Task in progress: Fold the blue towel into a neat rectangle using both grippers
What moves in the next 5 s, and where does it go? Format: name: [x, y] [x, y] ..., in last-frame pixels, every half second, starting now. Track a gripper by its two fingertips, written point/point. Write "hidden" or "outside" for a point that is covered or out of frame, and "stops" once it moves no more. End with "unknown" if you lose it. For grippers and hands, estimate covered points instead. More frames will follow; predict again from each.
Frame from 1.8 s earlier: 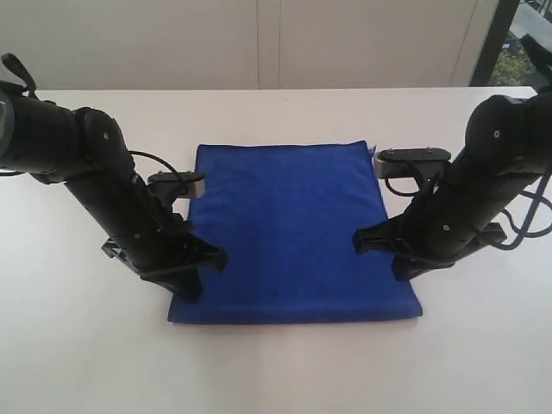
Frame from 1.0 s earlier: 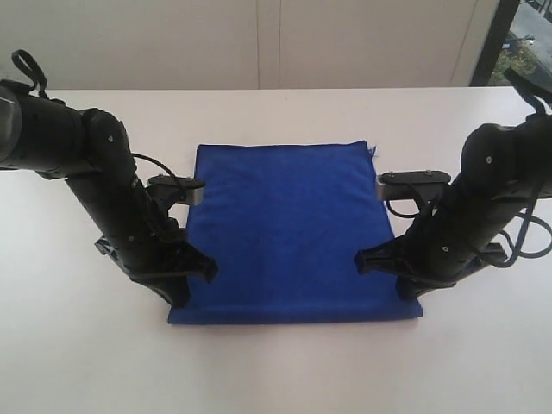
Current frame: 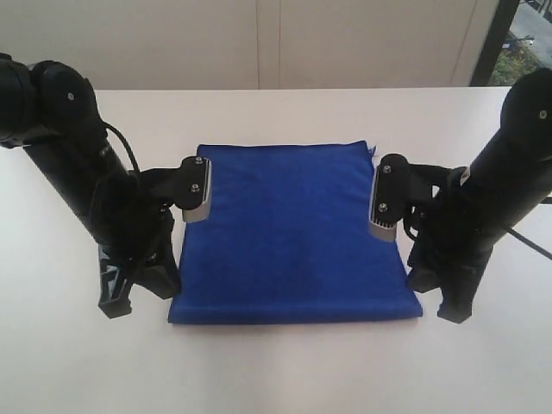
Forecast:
blue towel: [289, 234] [289, 234] [289, 234] [289, 234] [289, 234] [289, 234] [285, 244] [281, 255] [282, 252] [283, 245] [283, 237]
robot's left gripper: [172, 287]/[172, 294] [184, 290]/[181, 318] [185, 296]/[183, 324] [186, 294]/[183, 322] [182, 303]/[178, 331] [181, 304]/[178, 329] [175, 329]/[175, 334] [158, 335]/[158, 339] [156, 316]/[157, 320] [164, 275]/[166, 279] [170, 238]/[172, 241]
robot's right gripper: [413, 289]/[415, 268] [418, 318]/[414, 292] [407, 321]/[404, 296] [406, 327]/[403, 302] [405, 330]/[402, 305] [403, 329]/[401, 304] [405, 322]/[405, 320] [415, 341]/[415, 338] [403, 307]/[403, 305] [393, 267]/[394, 264] [388, 228]/[389, 225]

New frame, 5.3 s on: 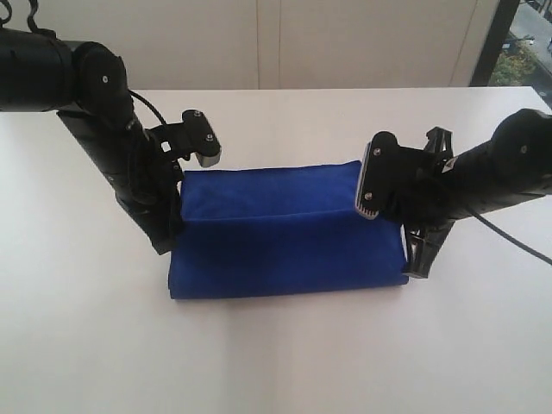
blue towel: [283, 232] [283, 223] [278, 209] [279, 195] [276, 190] [276, 192] [276, 197] stops
robot's left gripper: [175, 227]/[177, 231] [180, 188]/[182, 191] [179, 147]/[182, 150] [185, 141]/[188, 144] [183, 138]/[186, 141] [177, 136]/[192, 148] [170, 149]/[191, 162] [186, 176]/[189, 176] [199, 216]/[202, 216] [197, 220]/[200, 221] [196, 224]/[199, 224]
robot's right gripper: [388, 218]/[388, 215] [376, 187]/[377, 185] [363, 154]/[364, 152] [365, 142]/[366, 141] [363, 142]/[364, 140] [360, 149]/[367, 134] [360, 123]/[374, 111] [364, 155]/[364, 155] [358, 205]/[359, 205] [360, 224]/[360, 224] [360, 226]/[361, 226]

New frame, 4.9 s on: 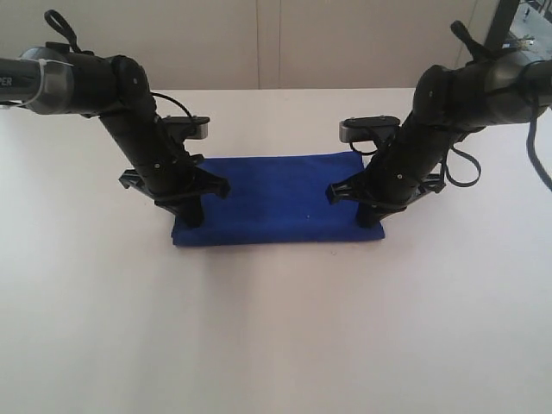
robot's left gripper: [197, 224]/[199, 224] [196, 223]/[199, 223] [196, 222]/[199, 222] [187, 196]/[190, 196] [144, 180]/[147, 180] [77, 158]/[81, 158] outside outside stops
robot's right gripper: [360, 225]/[360, 225] [361, 230]/[361, 230] [361, 223]/[362, 223] [365, 171]/[365, 171] [403, 171]/[403, 171] [512, 145]/[512, 145] outside outside stops

